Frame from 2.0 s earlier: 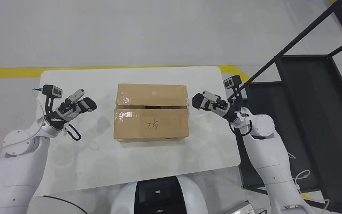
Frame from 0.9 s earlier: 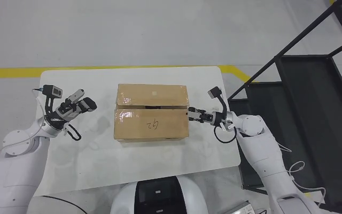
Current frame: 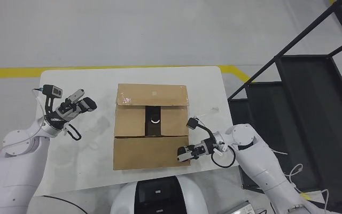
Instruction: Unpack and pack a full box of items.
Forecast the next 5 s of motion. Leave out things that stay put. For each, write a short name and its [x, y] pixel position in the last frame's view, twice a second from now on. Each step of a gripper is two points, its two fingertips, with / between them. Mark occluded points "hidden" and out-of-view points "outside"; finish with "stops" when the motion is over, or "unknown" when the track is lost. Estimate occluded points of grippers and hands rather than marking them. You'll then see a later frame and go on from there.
robot's left gripper: [96, 100]/[81, 91] [96, 100]/[81, 91] [112, 112]/[98, 104] [122, 102]/[111, 92] [126, 78]/[106, 68] [128, 86]/[111, 74] [124, 112]/[114, 102] [128, 89]/[109, 74] [129, 68]/[115, 52] [124, 71]/[116, 53] [121, 76]/[120, 59]
robot's right gripper: [179, 159]/[179, 155] [176, 156]/[179, 151] [196, 151]/[181, 149] [206, 141]/[187, 141] [213, 138]/[191, 139] [218, 136]/[194, 138] [215, 138]/[193, 140] [217, 137]/[194, 139] [217, 135]/[195, 138] [219, 133]/[196, 134] [219, 132]/[196, 134]

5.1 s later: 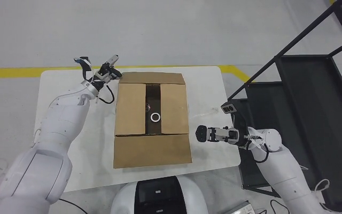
robot's left gripper: [119, 73]/[116, 56] [108, 73]/[96, 60] [95, 94]/[70, 87] [95, 96]/[68, 90] [97, 96]/[74, 90] [95, 95]/[74, 89] [96, 94]/[76, 89] [94, 90]/[67, 86] [101, 89]/[73, 84] [99, 88]/[88, 81] [100, 98]/[100, 87]
robot's right gripper: [218, 132]/[195, 133] [205, 113]/[188, 117] [165, 113]/[165, 121] [162, 113]/[163, 121] [144, 123]/[150, 128] [129, 122]/[140, 126] [130, 118]/[143, 123] [112, 125]/[118, 120] [94, 131]/[102, 122] [92, 132]/[99, 124] [109, 121]/[112, 113]

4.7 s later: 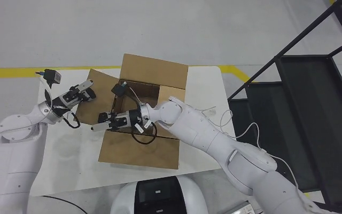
robot's left gripper: [95, 90]/[90, 82] [108, 104]/[109, 93] [109, 116]/[109, 106] [105, 105]/[90, 96] [134, 100]/[134, 93] [150, 95]/[151, 85] [153, 100]/[157, 88] [163, 98]/[170, 88] [188, 94]/[186, 84] [201, 96]/[204, 87] [173, 88]/[167, 76]
robot's right gripper: [93, 129]/[100, 121] [122, 117]/[124, 109] [130, 124]/[131, 114] [135, 114]/[138, 108] [180, 105]/[175, 110] [187, 109]/[179, 115] [186, 110]/[180, 115] [200, 111]/[190, 115] [207, 120]/[190, 118] [192, 118]/[189, 121] [200, 105]/[203, 115]

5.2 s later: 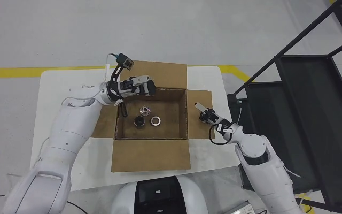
hollow metal cylinder: [139, 122] [139, 122] [139, 122] [139, 122] [139, 122] [139, 122] [139, 122] [136, 120] [150, 113] [163, 107] [164, 107]
robot's left gripper: [158, 87]/[146, 78] [105, 78]/[80, 74] [86, 78]/[61, 71] [76, 79]/[49, 74] [76, 79]/[49, 74] [76, 79]/[49, 74] [76, 80]/[49, 74] [76, 79]/[49, 74] [72, 89]/[48, 78] [89, 110]/[79, 92] [95, 107]/[92, 99]
robot's right gripper: [195, 104]/[202, 113] [186, 105]/[195, 115] [178, 102]/[188, 101] [136, 118]/[160, 100] [128, 132]/[149, 112] [127, 133]/[146, 111] [131, 127]/[145, 113] [128, 124]/[137, 115] [146, 113]/[157, 105] [160, 106]/[171, 101] [160, 108]/[170, 102]

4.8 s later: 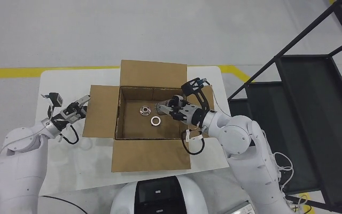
hollow metal cylinder: [164, 108] [164, 107] [165, 107] [178, 101] [221, 95] [222, 97] [230, 99] [226, 101] [225, 101] [225, 101] [224, 107]
metal flange with holes: [145, 111] [143, 112] [140, 113] stops
robot's left gripper: [93, 110]/[88, 96] [93, 104]/[93, 104] [86, 112]/[86, 112] [65, 108]/[51, 99] [70, 90]/[44, 89] [72, 89]/[47, 87] stops
robot's right gripper: [160, 107]/[170, 102] [159, 109]/[169, 103] [160, 107]/[170, 102] [176, 99]/[186, 96] [219, 91]/[230, 93] [220, 93]/[230, 95] [227, 95]/[239, 96] [221, 97]/[233, 98] [221, 97]/[232, 98] [221, 97]/[232, 98] [224, 107]/[235, 108]

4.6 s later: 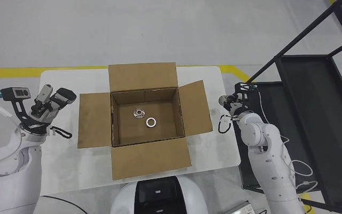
hollow metal cylinder: [225, 101] [224, 109] [223, 116] [222, 122] stops
robot's right gripper: [221, 97]/[233, 98] [224, 111]/[235, 111] [220, 117]/[231, 118] [216, 118]/[227, 119] [220, 110]/[247, 114] [215, 87]/[244, 86] [206, 88]/[234, 83] [206, 88]/[234, 83] [165, 111]/[185, 84] [151, 133]/[163, 106] [145, 136]/[153, 109]

